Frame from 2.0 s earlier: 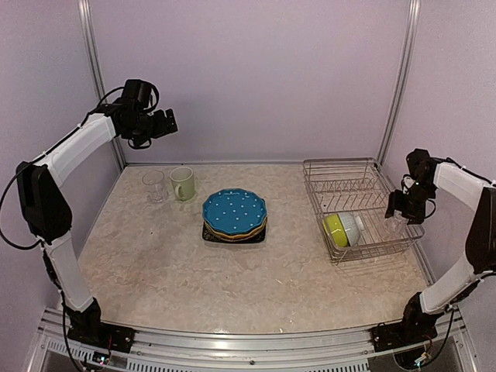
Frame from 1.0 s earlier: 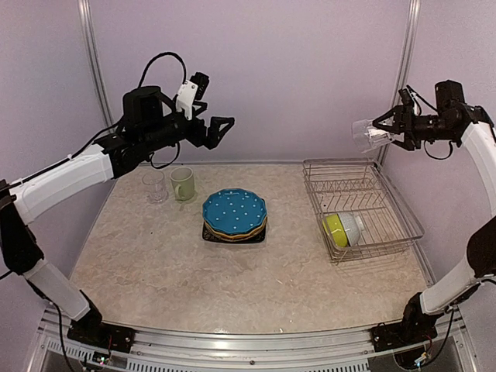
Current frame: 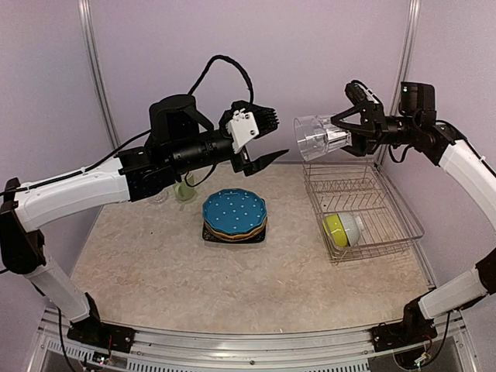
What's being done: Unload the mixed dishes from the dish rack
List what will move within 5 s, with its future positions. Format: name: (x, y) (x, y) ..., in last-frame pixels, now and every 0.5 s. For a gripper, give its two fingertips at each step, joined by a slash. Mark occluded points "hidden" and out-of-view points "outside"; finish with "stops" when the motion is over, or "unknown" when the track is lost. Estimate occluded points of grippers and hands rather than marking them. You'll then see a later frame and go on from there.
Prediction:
clear drinking glass: (322, 137) (312, 144) (304, 151) (291, 153) (239, 132) (157, 116) (105, 144) (116, 171) (124, 183) (127, 187) (129, 188)
robot's left gripper: (273, 112)/(286, 151) (285, 124)/(290, 145) (286, 133)/(287, 136) (279, 136)/(280, 139) (226, 115)/(227, 116) (123, 108)/(124, 108) (90, 156)/(90, 155) (105, 178)/(106, 177) (114, 187)/(115, 185) (121, 192)/(122, 191) (122, 192)/(125, 187)
robot's right gripper: (332, 122)/(327, 139) (315, 134)/(309, 152) (313, 136)/(306, 155) (310, 132)/(303, 157) (332, 107)/(333, 128) (341, 122)/(360, 133) (380, 135)/(410, 139) (379, 147)/(410, 151) (374, 155)/(404, 159) (373, 157)/(402, 161) (371, 157)/(400, 162)

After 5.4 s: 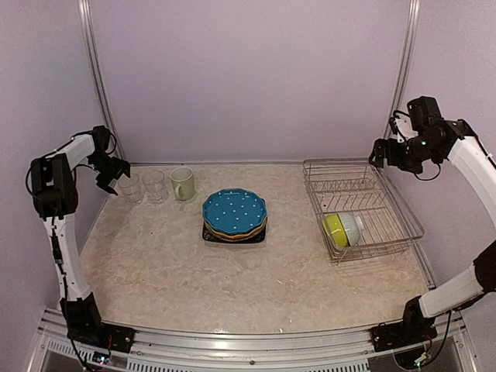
pale white ceramic bowl: (350, 229) (350, 229) (350, 229) (350, 229) (350, 229) (349, 229) (349, 227) (352, 221) (354, 211) (355, 199) (349, 193)
robot's left gripper: (116, 194)/(128, 177) (108, 155)/(129, 135) (128, 127)/(157, 116) (128, 122)/(158, 111) (126, 120)/(156, 109) (128, 121)/(158, 111) (130, 121)/(160, 111) (179, 122)/(206, 119) (253, 154)/(269, 152) (295, 183)/(304, 179) (315, 188)/(323, 184)
robot's right gripper: (370, 160)/(398, 165) (372, 180)/(395, 190) (361, 206)/(377, 225) (361, 211)/(371, 229) (359, 212)/(370, 228) (356, 216)/(363, 229) (357, 216)/(363, 228) (359, 209)/(365, 221) (363, 197)/(367, 208) (364, 189)/(367, 201) (358, 183)/(361, 196)

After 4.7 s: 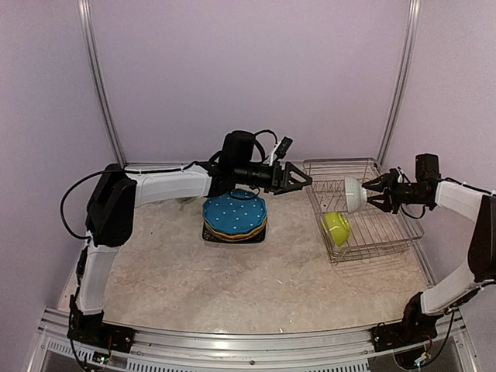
pale white ceramic bowl: (355, 195) (345, 192) (335, 193) (328, 195) (317, 189) (262, 156) (175, 209) (159, 223) (152, 227) (153, 223) (153, 223)
robot's left gripper: (302, 187)/(311, 183) (320, 188)/(328, 184) (327, 187)/(332, 183) (329, 189)/(329, 189) (320, 184)/(320, 184) (264, 154)/(264, 154) (179, 206)/(180, 206) (160, 222)/(161, 222) (165, 228)/(167, 228) (162, 226)/(171, 228) (160, 210)/(188, 217)
robot's right gripper: (364, 186)/(367, 198) (353, 182)/(356, 195) (343, 183)/(346, 195) (340, 178)/(342, 188) (351, 157)/(355, 178) (353, 155)/(358, 179) (354, 162)/(361, 183) (354, 166)/(362, 186) (354, 174)/(366, 194) (357, 183)/(374, 198) (358, 207)/(376, 221)

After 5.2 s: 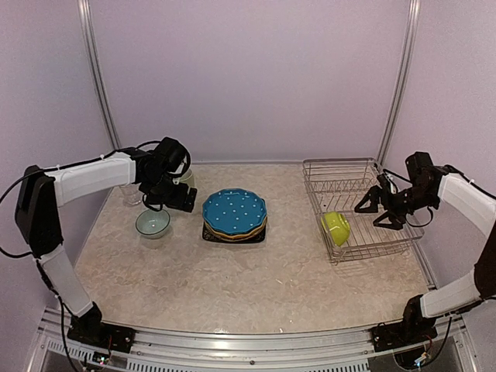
lime green bowl: (336, 229) (336, 229) (336, 229) (335, 228) (334, 224) (333, 221) (332, 219) (334, 215) (335, 212) (338, 209) (338, 198)
robot's left gripper: (164, 202)/(192, 208) (171, 184)/(201, 187) (174, 183)/(203, 185) (175, 181)/(204, 184) (173, 181)/(202, 182) (174, 179)/(202, 180) stops
robot's right gripper: (356, 210)/(374, 223) (356, 207)/(379, 206) (355, 216)/(377, 207) (341, 231)/(362, 218) (337, 229)/(358, 214) (332, 233)/(350, 217) (329, 234)/(345, 218) (326, 233)/(344, 215) (328, 229)/(342, 215) (333, 225)/(345, 213) (334, 217)/(347, 205)

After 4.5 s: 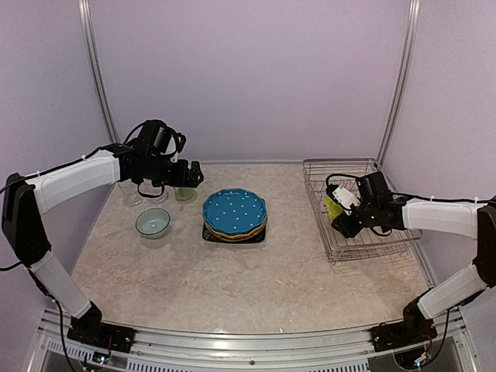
lime green bowl: (338, 208) (338, 198) (338, 187) (327, 176) (306, 175) (286, 179) (274, 180) (266, 181) (210, 178) (158, 186) (148, 203)
robot's left gripper: (174, 178)/(202, 179) (174, 177)/(202, 178) (192, 155)/(218, 163) (234, 148)/(250, 169) (258, 148)/(269, 173) (269, 154)/(277, 171) (271, 163)/(271, 164) (257, 167)/(258, 168) (196, 156)/(197, 156) (142, 197)/(143, 196) (135, 218)/(136, 217)
robot's right gripper: (333, 225)/(345, 213) (334, 216)/(347, 205) (335, 208)/(348, 198) (327, 184)/(339, 174) (312, 187)/(320, 179) (291, 194)/(297, 186) (288, 193)/(294, 185) (292, 177)/(310, 162) (311, 154)/(336, 141) (305, 168)/(329, 155) (304, 173)/(327, 160)

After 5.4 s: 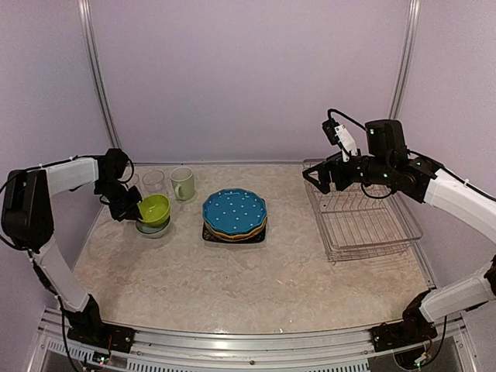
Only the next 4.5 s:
robot's left gripper: (140, 219)/(141, 218) (139, 224)/(141, 223) (136, 226)/(143, 221) (128, 221)/(135, 217) (132, 217)/(135, 216) (134, 217)/(135, 217) (135, 218)/(136, 218) (127, 183)/(130, 181) (139, 159)/(165, 147) (175, 191)/(204, 182)
robot's right gripper: (305, 174)/(328, 161) (305, 175)/(328, 161) (304, 175)/(327, 162) (304, 175)/(326, 162) (303, 175)/(326, 163) (302, 177)/(325, 165) (302, 177)/(325, 165) (304, 174)/(328, 163) (314, 162)/(339, 154) (312, 188)/(334, 185)

